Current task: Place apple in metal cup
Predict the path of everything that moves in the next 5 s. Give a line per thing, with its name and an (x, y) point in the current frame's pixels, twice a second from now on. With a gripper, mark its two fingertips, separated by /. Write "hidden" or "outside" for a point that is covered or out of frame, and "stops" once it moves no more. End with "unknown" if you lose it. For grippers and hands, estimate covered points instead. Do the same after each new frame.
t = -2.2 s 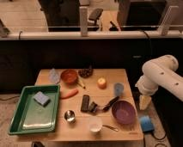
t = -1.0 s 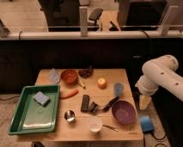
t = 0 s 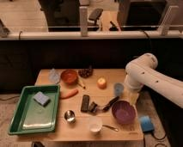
robot's right gripper: (131, 102)/(124, 82) (125, 97)/(118, 79) (119, 94)/(112, 76) (115, 92)/(109, 74) (112, 91)/(105, 73) (109, 90)/(103, 73) (108, 89)/(103, 72) (107, 88)/(102, 72) (106, 87)/(100, 71) (105, 86)/(99, 71) (104, 86)/(98, 71)

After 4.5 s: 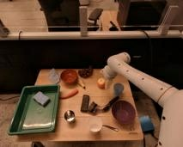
robot's right gripper: (105, 86)/(99, 71) (104, 86)/(98, 71) (103, 86)/(96, 71) (102, 86)/(96, 72) (102, 86)/(95, 72) (102, 87)/(94, 72) (101, 87)/(93, 73) (101, 87)/(93, 73) (101, 87)/(92, 73) stops

